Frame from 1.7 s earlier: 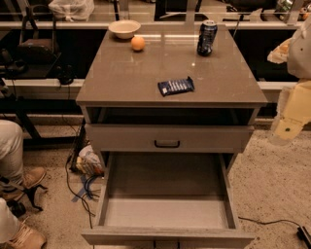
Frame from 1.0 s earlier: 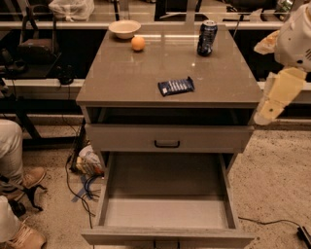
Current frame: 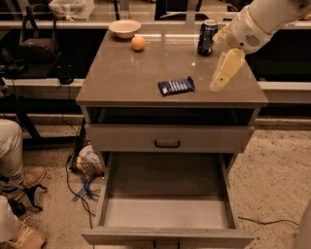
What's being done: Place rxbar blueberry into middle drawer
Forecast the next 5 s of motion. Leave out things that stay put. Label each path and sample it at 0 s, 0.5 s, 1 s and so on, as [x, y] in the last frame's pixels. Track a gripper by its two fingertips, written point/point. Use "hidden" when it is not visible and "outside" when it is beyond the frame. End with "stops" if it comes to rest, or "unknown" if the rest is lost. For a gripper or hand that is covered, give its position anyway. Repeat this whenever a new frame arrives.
dark blue rxbar blueberry bar: [176, 87] [176, 87] [176, 87] [176, 87] [176, 87] [176, 87] [176, 87] [176, 87] [176, 85] [176, 83] [185, 83]
robot gripper with yellow fingers: [214, 89]/[214, 39] [196, 92]/[200, 46] [187, 95]/[192, 51] [182, 97]/[186, 55] [180, 99]/[184, 58] [179, 100]/[183, 59] [179, 100]/[182, 60] [179, 99]/[182, 64] [179, 94]/[181, 72] [181, 89]/[182, 77] [190, 90]/[191, 77]

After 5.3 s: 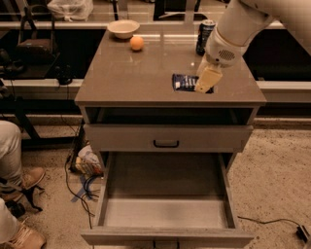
dark blue rxbar blueberry bar: [193, 84] [192, 88] [191, 89] [193, 113] [194, 130] [192, 147] [188, 175] [188, 177] [185, 184] [183, 190] [180, 191]
robot gripper with yellow fingers: [199, 91]/[200, 78] [199, 95]/[199, 82] [197, 97]/[198, 83] [199, 121]/[199, 107] [200, 137]/[200, 124] [197, 155]/[198, 143] [191, 182]/[193, 172] [191, 184]/[193, 174] [188, 191]/[190, 181] [184, 197]/[187, 188] [181, 198]/[184, 189]

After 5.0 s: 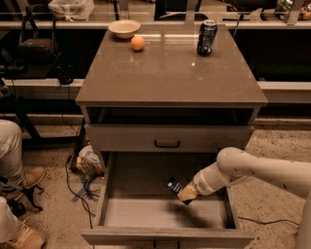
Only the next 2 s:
dark blue rxbar blueberry bar: [180, 191] [177, 197] [177, 206] stops
robot gripper with yellow fingers: [181, 198]/[184, 189] [177, 200]/[180, 188] [174, 204]/[179, 188] [182, 205]/[188, 188] [205, 204]/[211, 188]

